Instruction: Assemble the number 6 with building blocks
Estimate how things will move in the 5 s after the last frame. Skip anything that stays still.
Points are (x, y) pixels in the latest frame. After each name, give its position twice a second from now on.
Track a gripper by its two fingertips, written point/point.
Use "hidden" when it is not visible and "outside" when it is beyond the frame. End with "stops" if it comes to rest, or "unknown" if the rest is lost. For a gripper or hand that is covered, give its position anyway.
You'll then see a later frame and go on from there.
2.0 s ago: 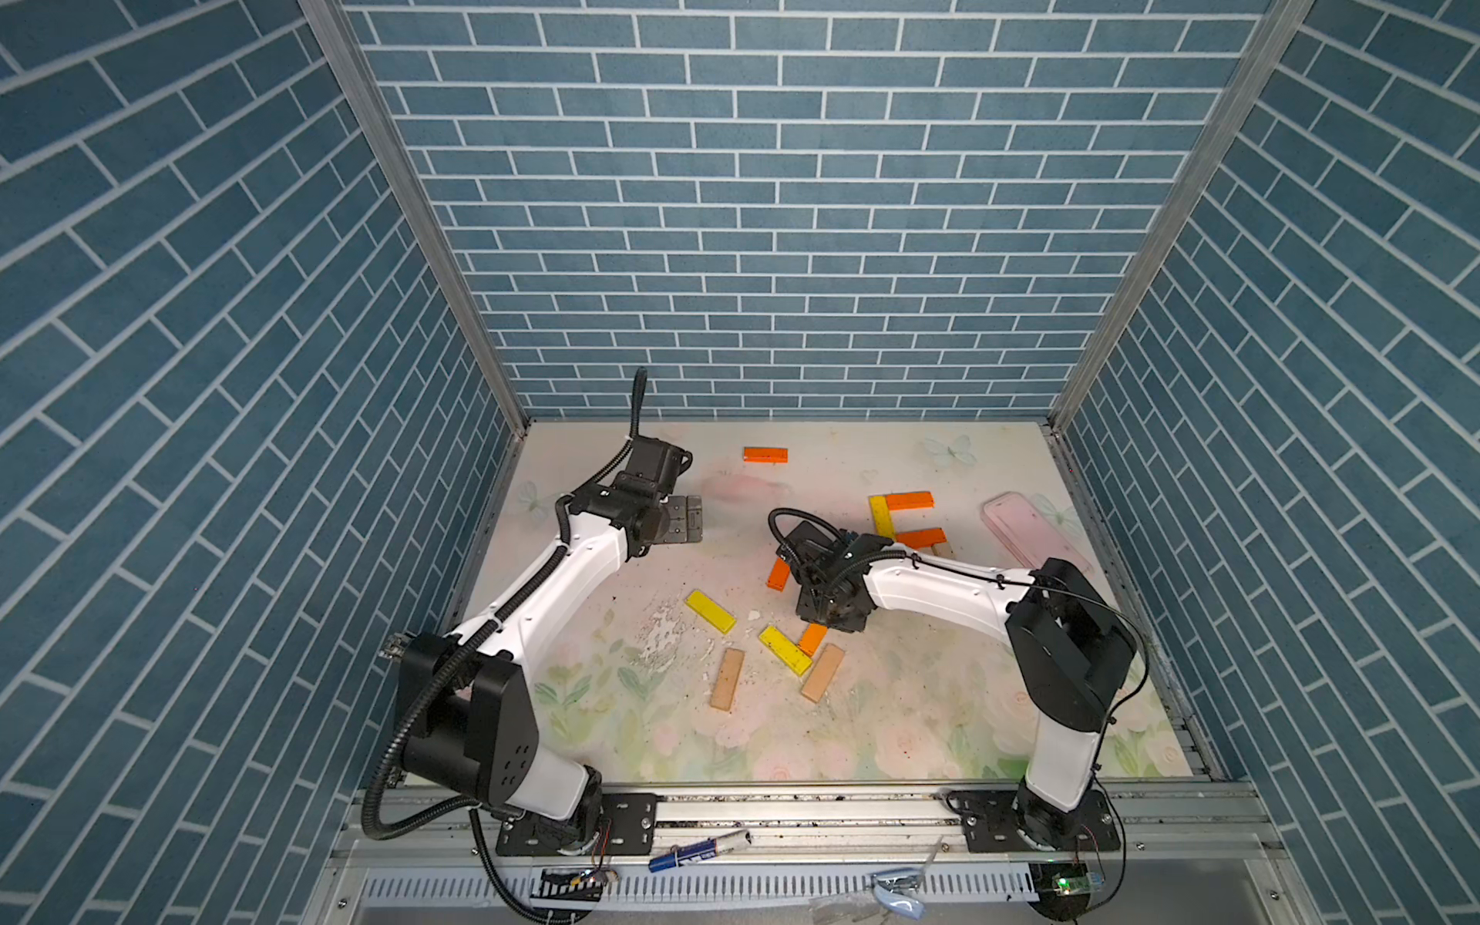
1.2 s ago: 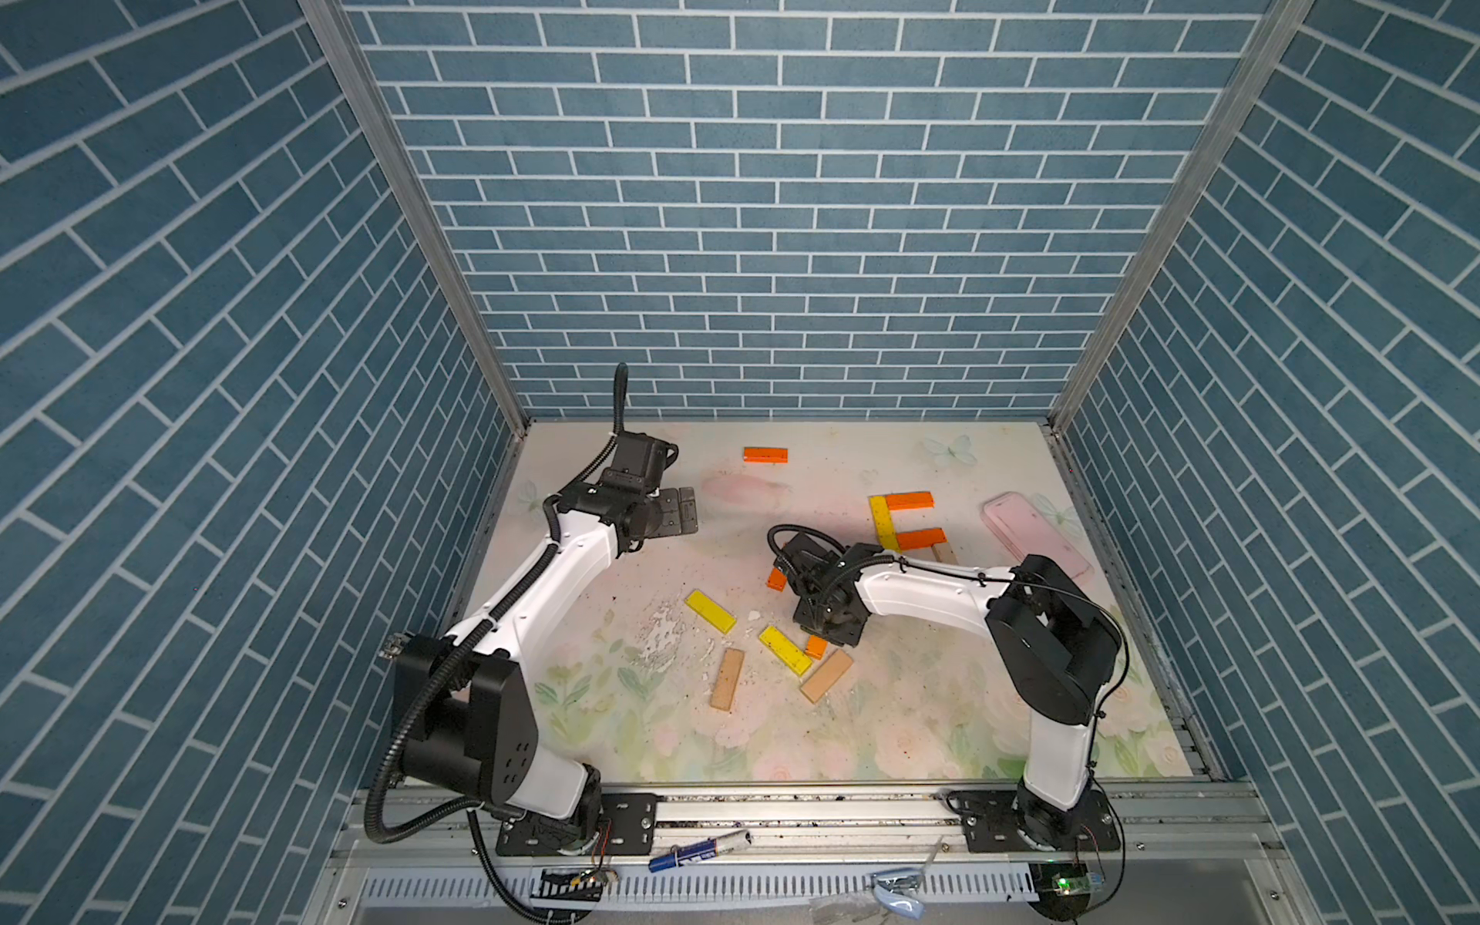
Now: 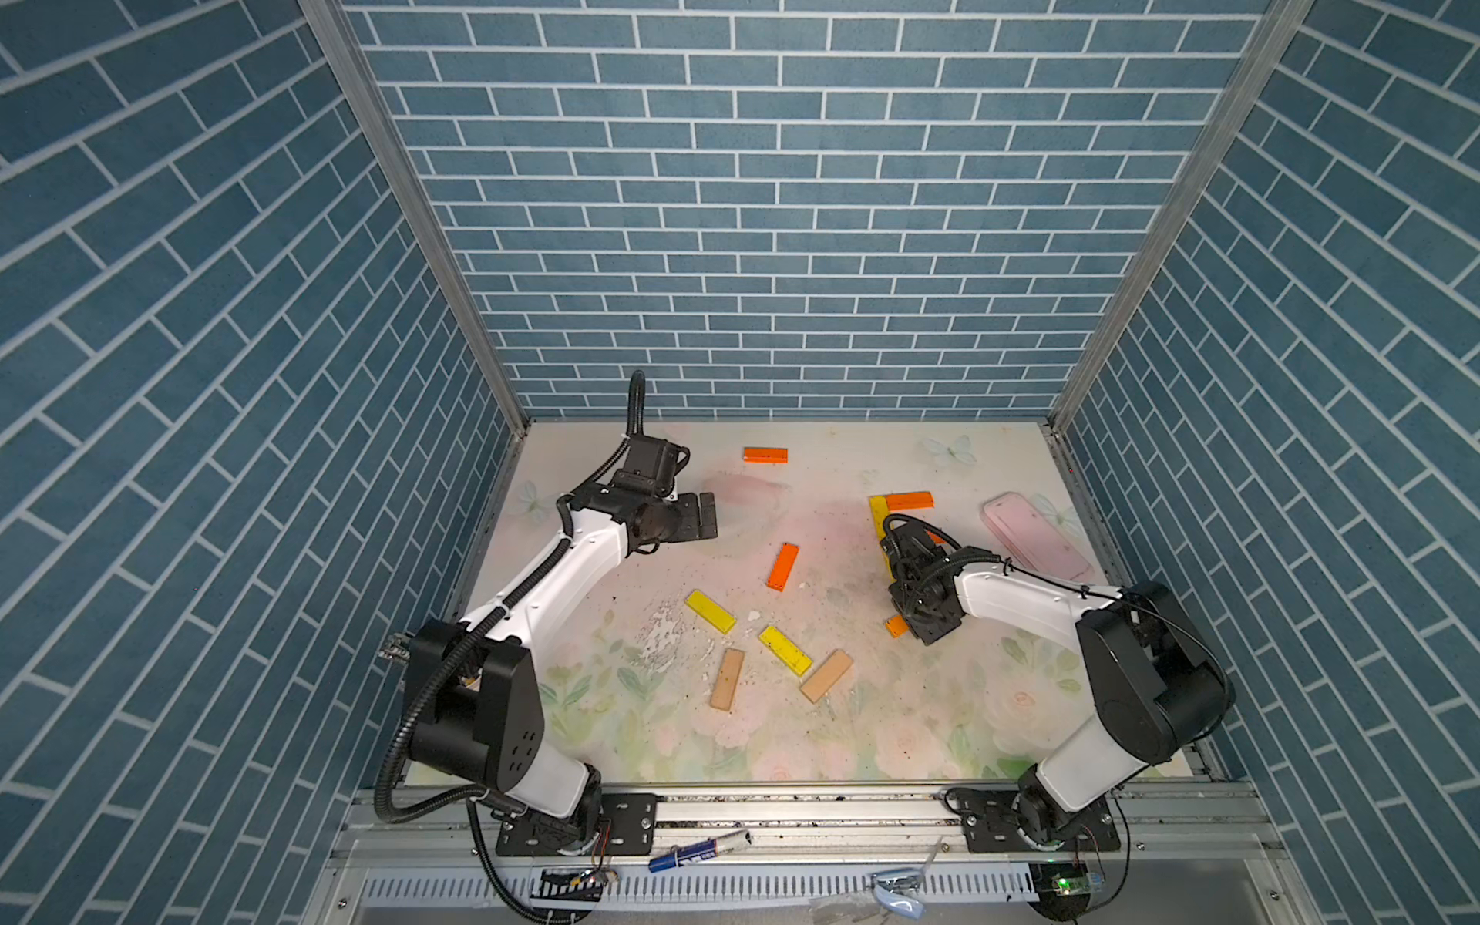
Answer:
robot's right gripper: (910, 610)/(918, 622) (916, 601)/(925, 619) (916, 573)/(936, 595) (907, 614)/(946, 621) (891, 626)/(927, 625) (895, 624)/(927, 624) (892, 613)/(921, 617) (892, 603)/(919, 608) stops

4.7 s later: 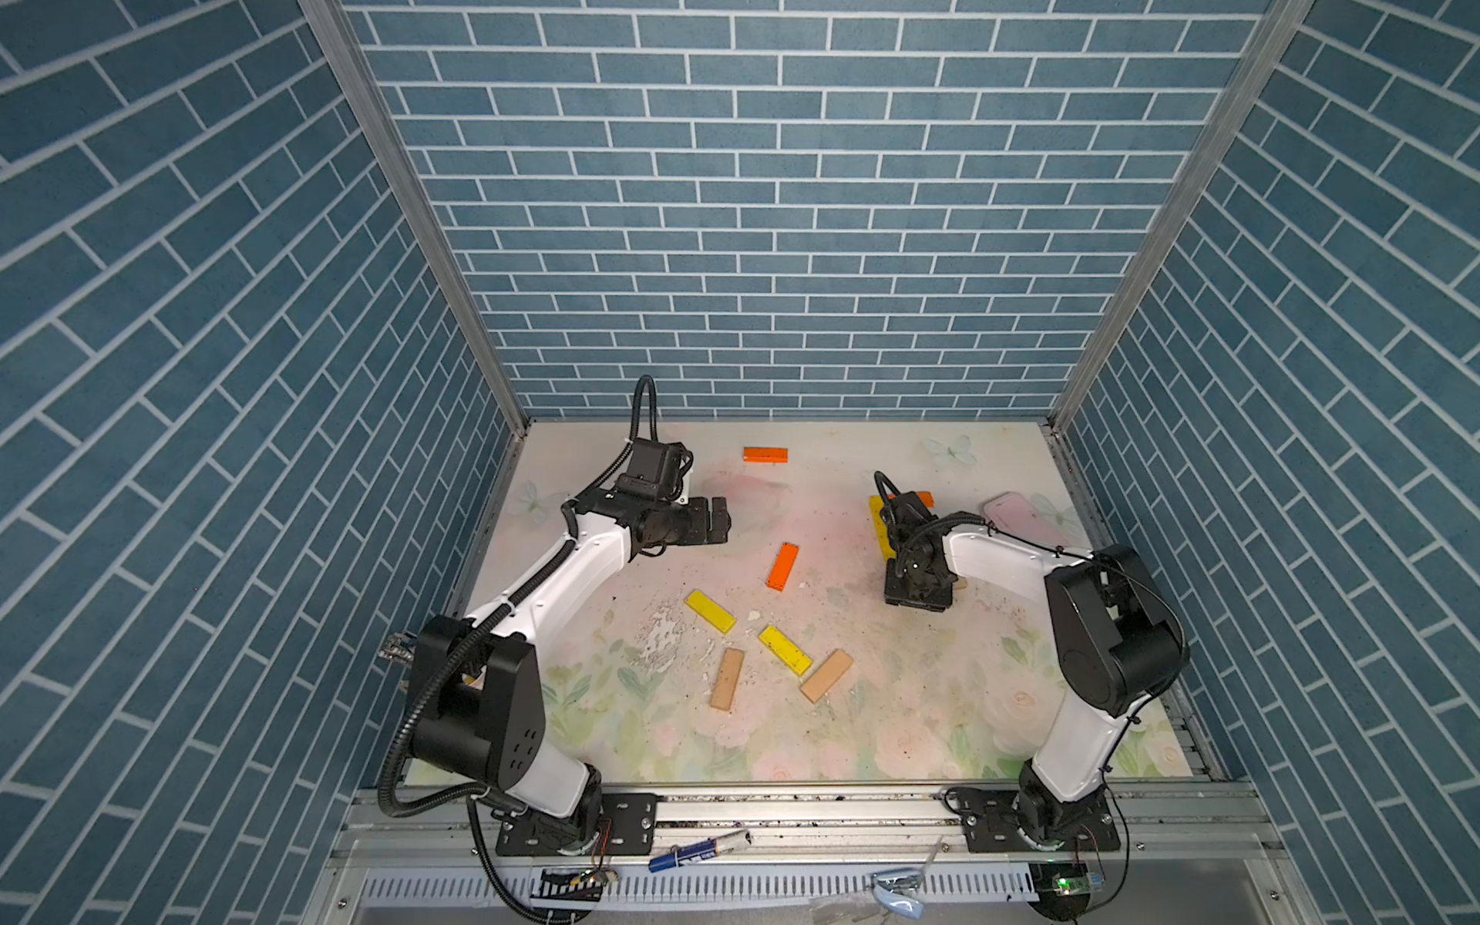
robot's right gripper: (895, 599)/(921, 604) (894, 598)/(920, 602) (894, 597)/(919, 600) (894, 597)/(919, 600) (893, 590)/(922, 593) (952, 553)/(976, 560) (972, 573)/(985, 575) stops

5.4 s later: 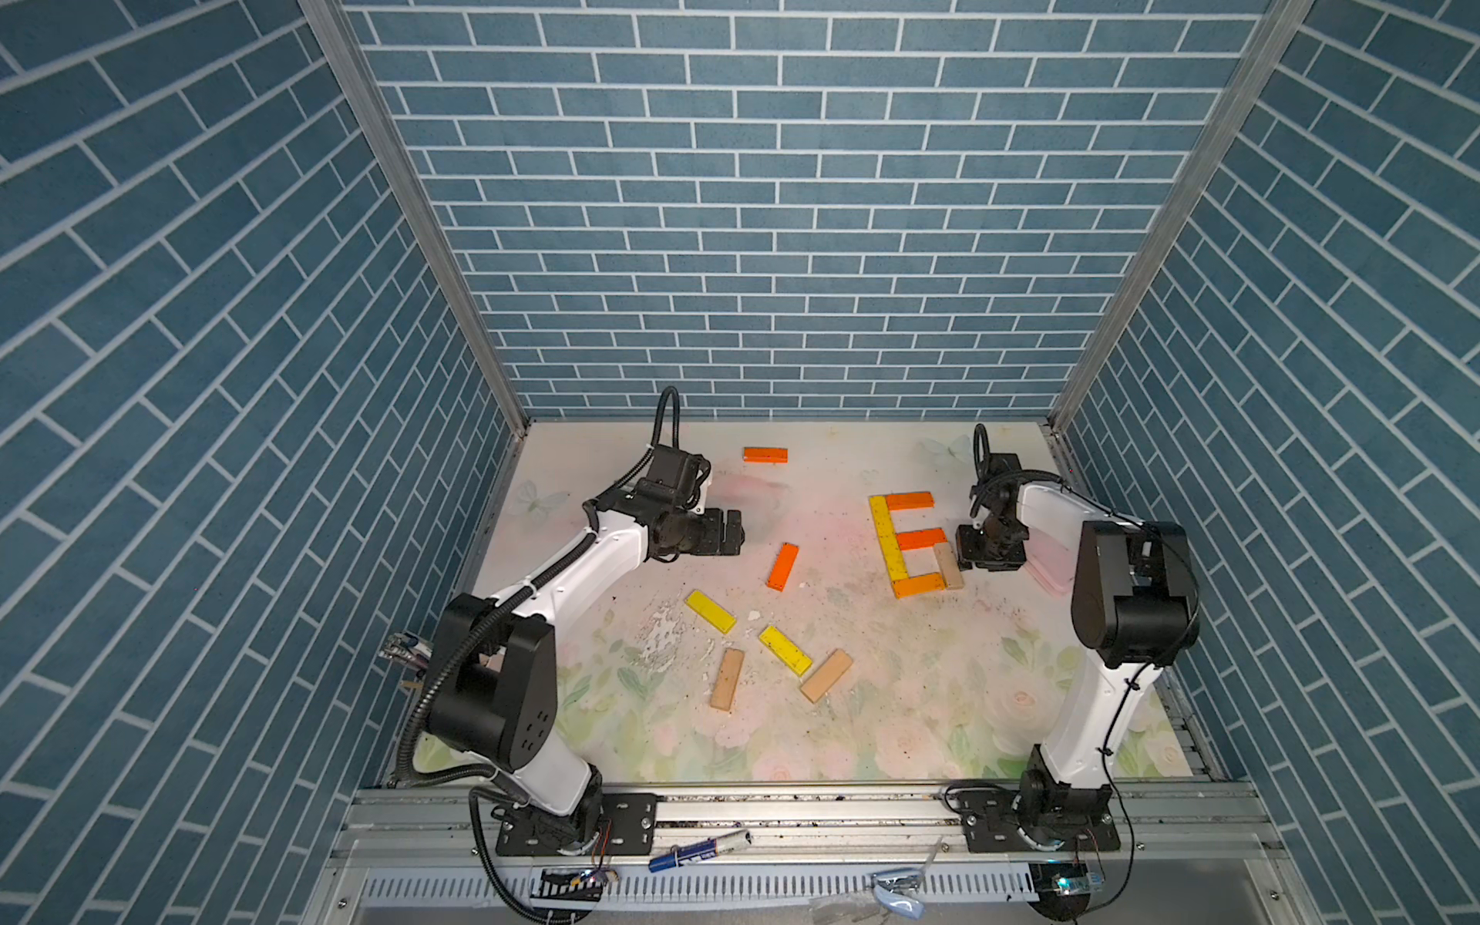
red-orange block: (782, 564) (782, 564) (782, 564) (782, 564) (782, 564) (782, 564) (760, 555) (749, 551) stops
robot's left gripper: (691, 539)/(743, 538) (692, 539)/(744, 538) (692, 540)/(744, 539) (728, 552)/(774, 564) (765, 561)/(800, 573) (771, 571)/(787, 577) (749, 561)/(764, 564) (740, 559)/(756, 560) (736, 555)/(757, 556) (750, 477)/(763, 478) (756, 451)/(756, 451)
robot's right gripper: (959, 567)/(986, 568) (957, 567)/(985, 568) (964, 530)/(991, 532) (929, 543)/(955, 547) (918, 556)/(941, 562) (916, 550)/(939, 556) (907, 554)/(930, 559) (889, 560)/(911, 564) (881, 557)/(903, 560) (880, 547)/(900, 550) (874, 532)/(891, 534)

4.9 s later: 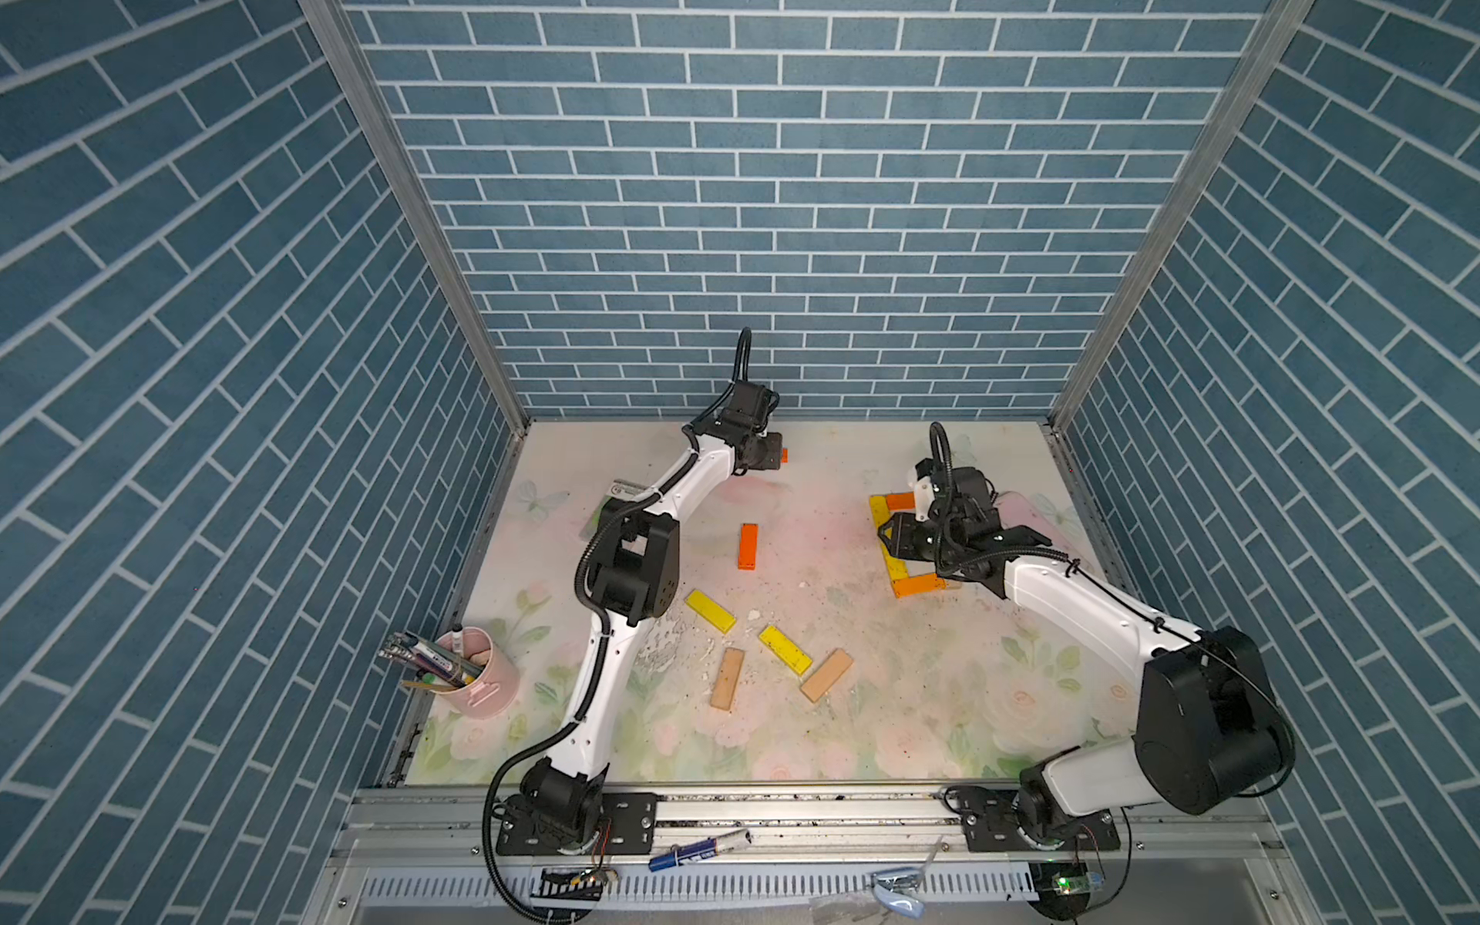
red-orange block: (765, 453) (765, 453) (765, 453) (791, 466) (802, 469) hidden hidden (802, 474) hidden hidden hidden
robot's left gripper: (764, 453)/(765, 453) (733, 432)/(733, 432) (746, 437)/(746, 437) (777, 461)/(778, 461) (782, 462)/(800, 461) (783, 457)/(816, 464) (780, 476)/(807, 483) (786, 479)/(807, 484) (794, 483)/(806, 485) (776, 503)/(790, 504) (779, 545)/(805, 550)
robot's right gripper: (878, 532)/(895, 534) (867, 541)/(883, 543) (867, 543)/(882, 545) (871, 546)/(886, 548) (879, 543)/(896, 543) (885, 540)/(903, 540) (889, 541)/(907, 542) (891, 544)/(909, 545) (894, 546)/(912, 546) (901, 542)/(919, 542) (909, 543)/(929, 543)

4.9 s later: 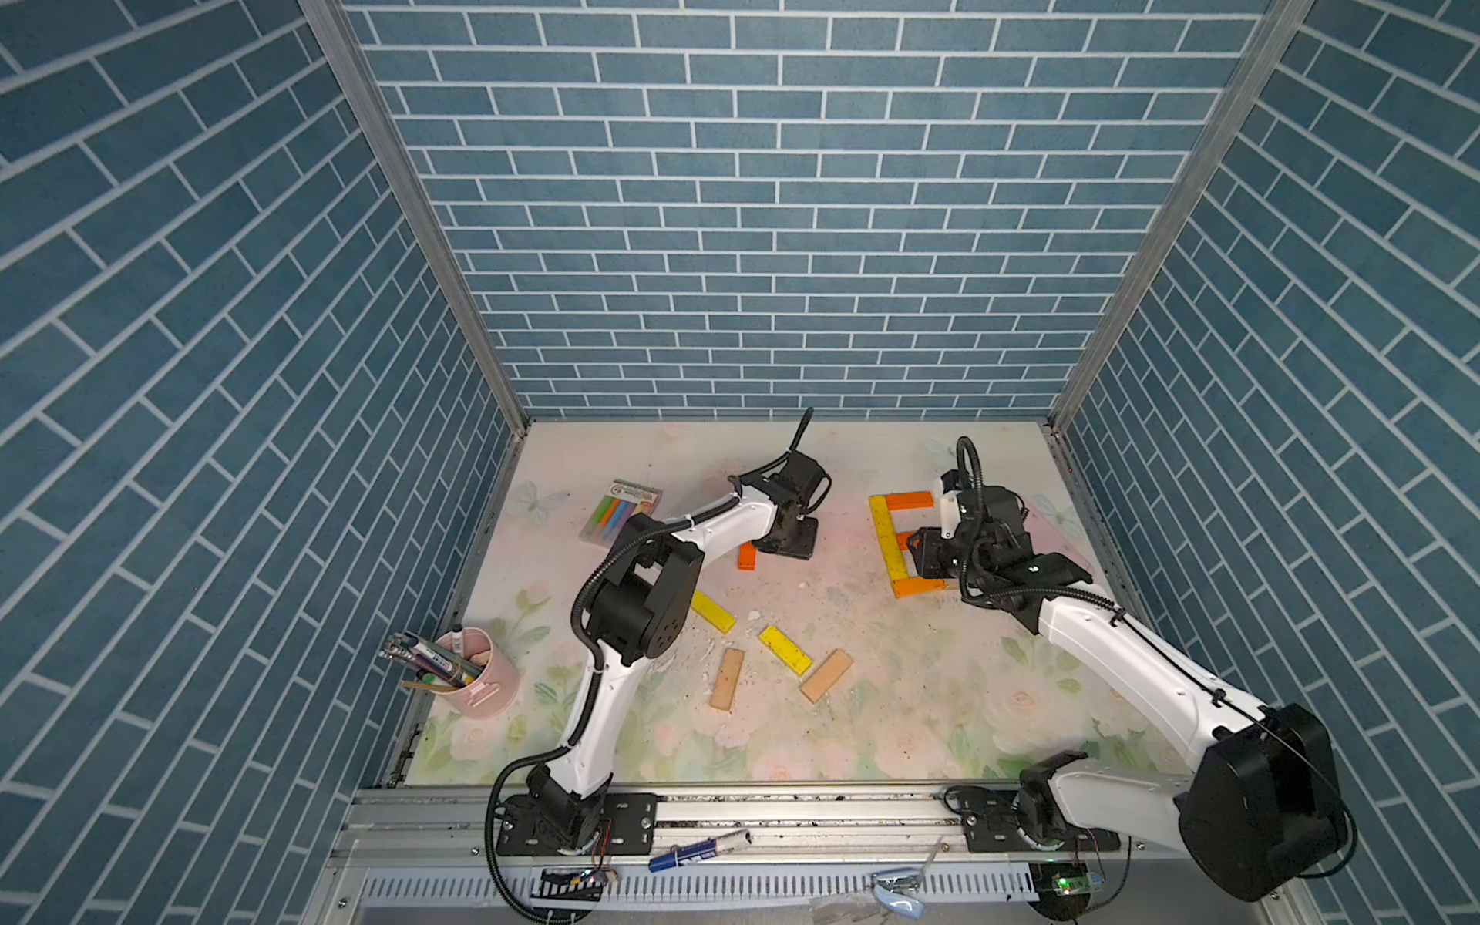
robot's left gripper: (781, 545)/(804, 549) (787, 517)/(819, 525) (794, 534)/(807, 540) (781, 518)/(814, 538) (689, 500)/(744, 512) (646, 538)/(704, 544) stops
robot's right gripper: (908, 541)/(928, 542) (911, 544)/(931, 544) (916, 547)/(936, 547) (906, 547)/(931, 546) (830, 553)/(868, 534) (792, 562)/(829, 535) (780, 574)/(816, 545) (776, 574)/(811, 545) (777, 565)/(816, 543) (778, 520)/(824, 521) (775, 522)/(821, 527)

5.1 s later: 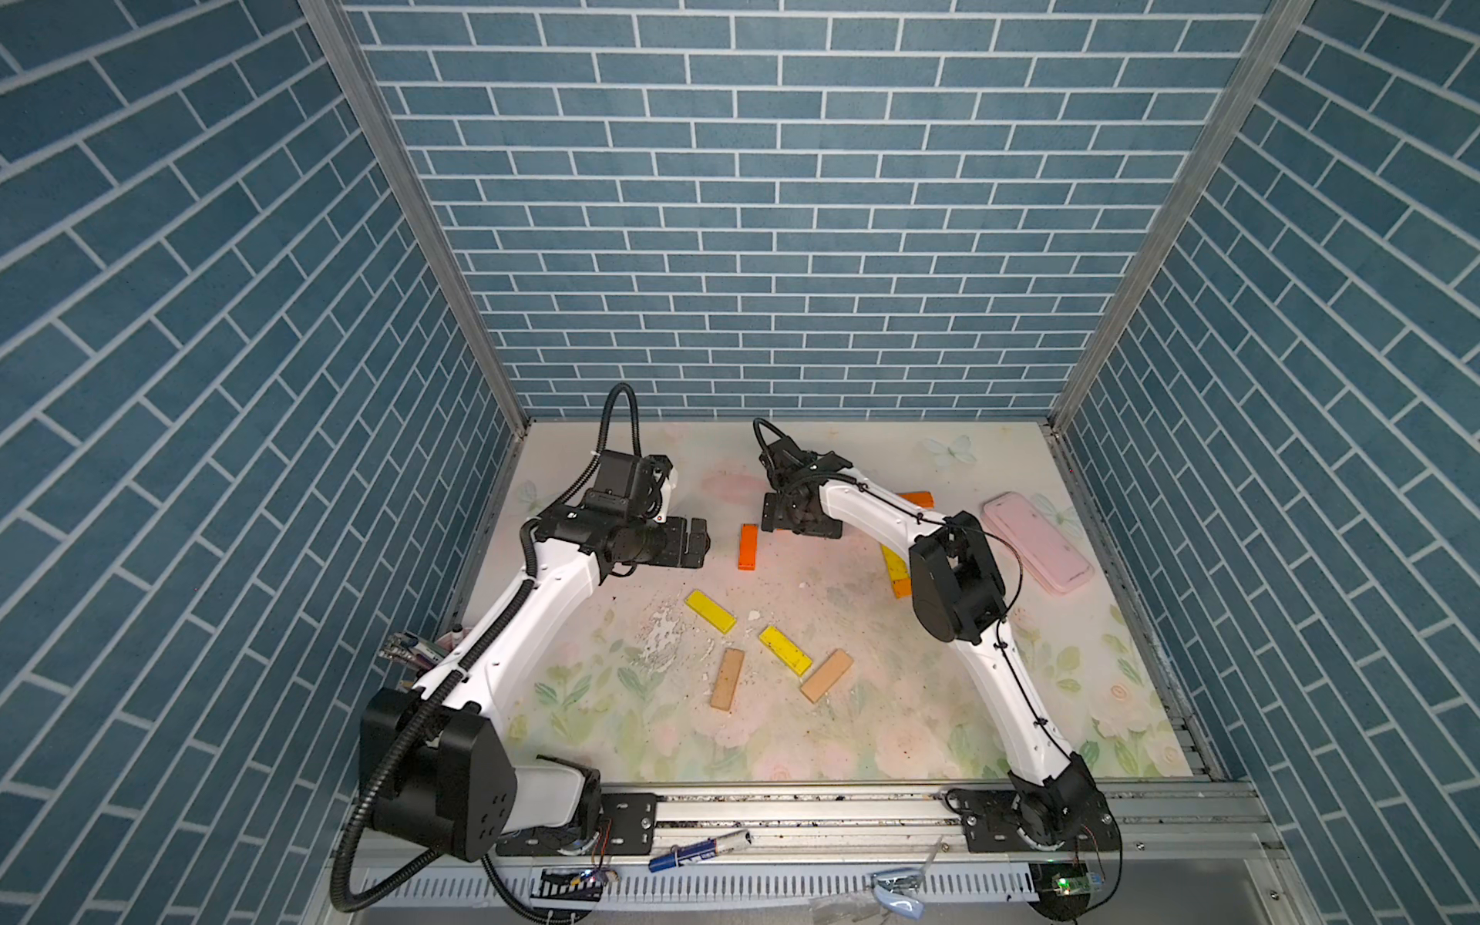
robot's left gripper: (652, 541)/(708, 544) (644, 543)/(700, 545) (689, 562)/(732, 565) (734, 555)/(763, 558) (740, 559)/(756, 562) (744, 547)/(759, 549) (745, 545)/(760, 548) (747, 544)/(762, 546) (749, 544)/(763, 546) (750, 543)/(765, 545) (739, 534)/(773, 537)
robot's right gripper: (773, 523)/(821, 528) (772, 506)/(823, 515) (858, 528)/(904, 537) (872, 544)/(915, 552) stops

